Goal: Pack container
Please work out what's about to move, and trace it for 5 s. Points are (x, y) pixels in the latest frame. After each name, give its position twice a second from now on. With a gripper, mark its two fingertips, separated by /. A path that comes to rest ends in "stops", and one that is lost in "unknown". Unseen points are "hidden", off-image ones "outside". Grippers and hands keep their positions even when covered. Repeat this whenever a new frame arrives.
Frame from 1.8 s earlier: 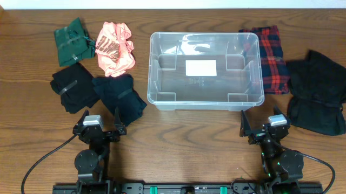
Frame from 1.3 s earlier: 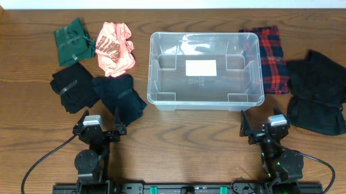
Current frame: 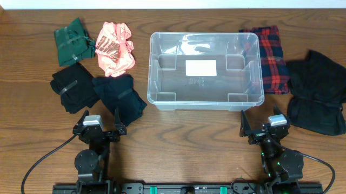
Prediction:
robot's left gripper: (91, 109)/(119, 108) (91, 109)/(119, 108) (91, 109)/(119, 108) (97, 107)/(125, 108) (91, 100)/(121, 99) (96, 90)/(124, 86) (97, 97)/(120, 88) (97, 106)/(115, 96) (103, 115)/(124, 103) (106, 113)/(125, 100) (114, 110)/(123, 103)

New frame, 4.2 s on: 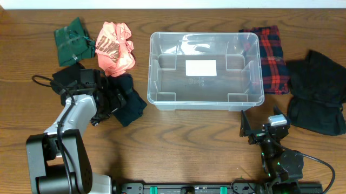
dark navy folded garment: (120, 99) (121, 99) (122, 99) (122, 99) (113, 89) (122, 54) (167, 38) (181, 49) (178, 57) (176, 63) (174, 69)
robot's left gripper: (104, 115)/(124, 102) (109, 111)/(124, 101) (116, 109)/(123, 104) (119, 106)/(120, 106) (111, 92)/(111, 91) (121, 58)/(122, 58) (172, 41)/(173, 42) (180, 54)/(180, 54) (178, 64)/(178, 65) (176, 70)/(176, 70) (163, 68)/(182, 70)

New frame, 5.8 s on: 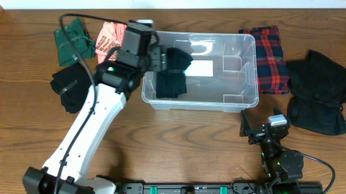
robot's left gripper: (138, 51)/(162, 52) (112, 66)/(124, 64) (113, 78)/(123, 77) (116, 79)/(123, 78) (116, 77)/(122, 76) (114, 64)/(125, 62) (108, 32)/(124, 27) (95, 14)/(110, 10) (106, 29)/(121, 26) (110, 41)/(127, 39) (114, 49)/(130, 47)

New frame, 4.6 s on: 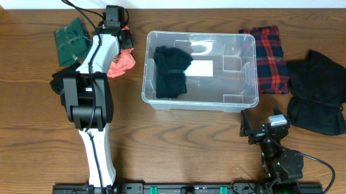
pink printed shirt: (115, 49) (116, 51) (116, 51) (116, 51) (114, 38) (149, 43) (185, 48) (195, 51) (198, 53) (202, 55) (195, 59)
robot's left gripper: (112, 43)/(128, 41) (113, 50)/(131, 47) (116, 52)/(128, 50) (120, 51)/(121, 51) (107, 30)/(108, 30) (131, 20)/(132, 20) (181, 42)/(181, 43) (202, 54)/(203, 54) (210, 54)/(210, 55) (198, 51)/(199, 52) (189, 59)/(189, 59)

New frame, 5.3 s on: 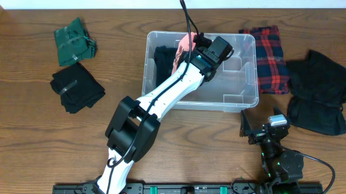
pink printed shirt: (189, 62) (193, 70) (196, 71) stops
robot's left gripper: (185, 59)/(191, 61) (189, 60)/(207, 67) (206, 58)/(208, 59) (201, 57)/(201, 57) (188, 57)/(188, 57) (188, 73)/(188, 73) (185, 65)/(190, 66) (119, 38)/(126, 37) (64, 72)/(84, 60) (70, 80)/(88, 67) (78, 85)/(95, 73)

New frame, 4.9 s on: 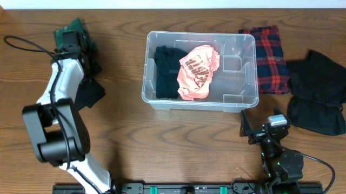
small black folded garment: (77, 88) (77, 88) (77, 88) (79, 69) (181, 33) (231, 57) (236, 57) (231, 58) (227, 60) (229, 60) (228, 66)
robot's left gripper: (77, 82)/(94, 70) (79, 88)/(93, 79) (84, 86)/(85, 85) (90, 57)/(91, 56) (192, 45)/(194, 45) (229, 63)/(230, 64) (231, 63)/(231, 65) (230, 61)/(230, 63) (222, 62)/(223, 65) (228, 60)/(229, 65) (231, 51)/(233, 75)

